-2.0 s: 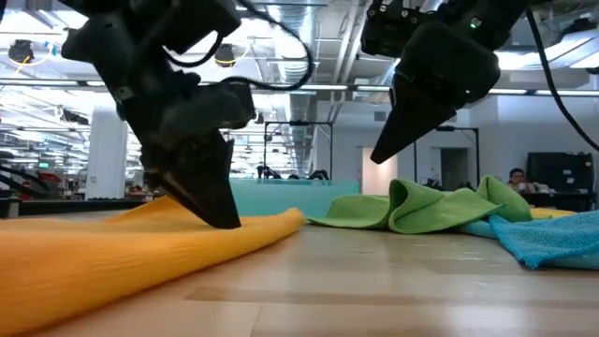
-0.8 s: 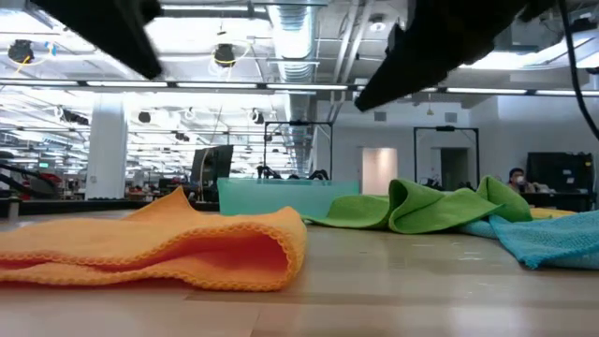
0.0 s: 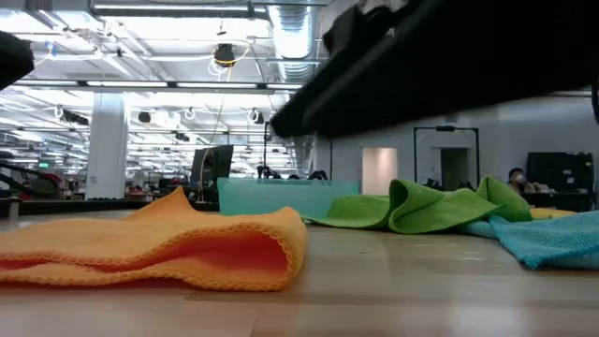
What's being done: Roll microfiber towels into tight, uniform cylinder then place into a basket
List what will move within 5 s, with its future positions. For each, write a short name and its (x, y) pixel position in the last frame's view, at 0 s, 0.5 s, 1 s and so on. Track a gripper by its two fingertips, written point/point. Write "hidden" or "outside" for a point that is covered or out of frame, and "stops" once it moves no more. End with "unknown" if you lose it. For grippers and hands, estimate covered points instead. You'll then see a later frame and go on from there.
orange microfiber towel: (150, 245) (150, 245) (159, 237) (168, 229) (176, 221) (182, 211) (189, 200) (191, 210) (192, 216) (189, 228) (189, 228)
robot's left gripper: outside outside outside outside outside outside (150, 100)/(150, 100) (151, 152)/(151, 152) (155, 158)/(152, 163) (154, 153)/(142, 168) (68, 107)/(21, 115)
robot's right gripper: (312, 110)/(271, 118) (272, 212)/(244, 193) (283, 280)/(260, 251) (278, 279)/(276, 276) (321, 97)/(319, 99) (338, 46)/(336, 48) (307, 141)/(308, 141) (310, 168)/(311, 168) (304, 165)/(311, 166) (312, 171)/(323, 170) (386, 43)/(379, 57)

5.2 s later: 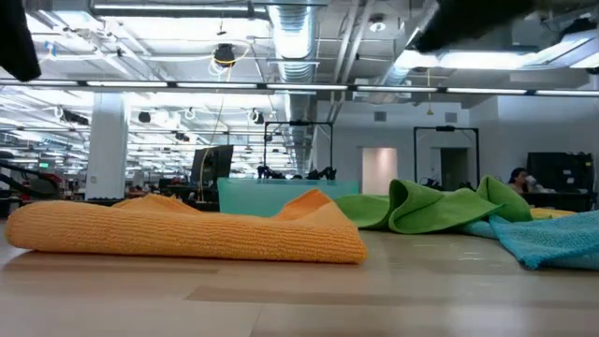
orange microfiber towel: (189, 228) (189, 228) (188, 230) (185, 232) (179, 233) (178, 234) (178, 234) (176, 236) (168, 237) (172, 235) (175, 233)
robot's left gripper: (35, 76)/outside (80, 177)/(35, 208) (150, 170)/(138, 192) (125, 220)/(110, 246) (87, 238)/(59, 266) (101, 169)/(71, 190) (188, 150)/(180, 163) (151, 224)/(129, 246) (95, 243)/(53, 274) outside outside
robot's right gripper: (432, 26)/(413, 45) (372, 156)/(355, 150) (278, 177)/(281, 177) (298, 251)/(298, 250) (319, 266)/(319, 265) (324, 270)/(324, 269) stops

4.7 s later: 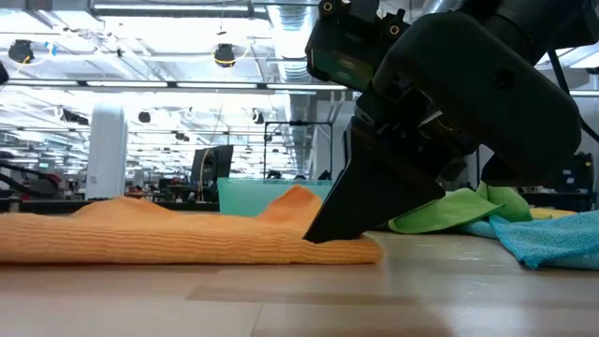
orange microfiber towel: (175, 233) (175, 233) (184, 237) (194, 240) (205, 242) (206, 242) (204, 241) (192, 239) (185, 239) stops
robot's left gripper: outside (10, 177)/outside (28, 207)/outside (56, 242)/outside (15, 280)/(12, 282) (7, 286)/(6, 287) outside outside outside outside outside
robot's right gripper: (324, 271)/(324, 270) (319, 265)/(318, 259) (326, 253)/(318, 239) (329, 253)/(320, 239) (340, 253)/(326, 238) (436, 200)/(403, 191) (535, 166)/(464, 158) (432, 157)/(375, 146) (364, 204)/(331, 186) (364, 280)/(339, 252) (371, 264)/(365, 261)

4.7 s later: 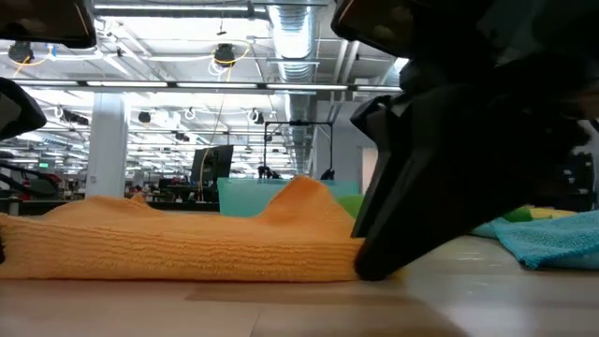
orange microfiber towel: (182, 241) (186, 239) (190, 238) (207, 238) (232, 239) (257, 240) (262, 234) (266, 229) (267, 227) (267, 227) (254, 247)
robot's left gripper: outside outside outside outside (14, 198)/(14, 198) (91, 245)/(91, 245) (95, 261)/(95, 261) (95, 263)/(95, 263) stops
robot's right gripper: (364, 278)/(353, 267) (397, 247)/(394, 247) (367, 214)/(365, 215) (493, 186)/(482, 192) (472, 187)/(466, 191) (432, 200)/(427, 204) (513, 225)/(457, 252) outside/(572, 147) outside/(368, 18) (363, 115)/(323, 146) (352, 233)/(341, 228)

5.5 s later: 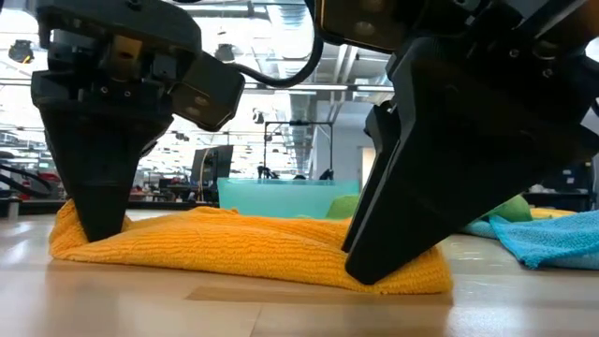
orange microfiber towel: (249, 249) (246, 249) (245, 245) (245, 243) (249, 246) (258, 248) (257, 251) (240, 254) (228, 256) (225, 255) (223, 254)
robot's left gripper: (102, 263)/(102, 264) (75, 267)/(60, 271) (63, 192)/(36, 198) (21, 139)/outside (107, 208)/(67, 228) (127, 234)/(95, 253) (138, 240)/(123, 250) (20, 279)/(17, 279) outside outside outside
robot's right gripper: (373, 290)/(361, 275) (380, 298)/(366, 281) (387, 304)/(372, 286) (390, 305)/(373, 288) (391, 306)/(374, 289) (393, 308)/(375, 290) (393, 307)/(375, 289) (403, 302)/(376, 282) (450, 293)/(402, 268) (467, 209)/(419, 200) (555, 116)/(506, 102)

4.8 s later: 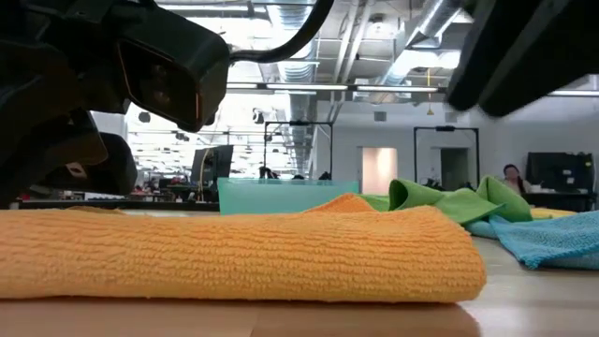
orange microfiber towel: (223, 254) (223, 254) (223, 254) (223, 254) (223, 254) (223, 254) (241, 251) (241, 252) (241, 253) (237, 253) (219, 248)
robot's right gripper: (496, 103)/(455, 100) (572, 169)/(520, 150) outside/(473, 153) (594, 192)/(415, 142) (545, 195)/(397, 150) (528, 235)/(396, 182) (504, 255)/(392, 205) (521, 238)/(396, 193) outside/(431, 202) (546, 331)/(412, 261) (417, 276)/(381, 248)

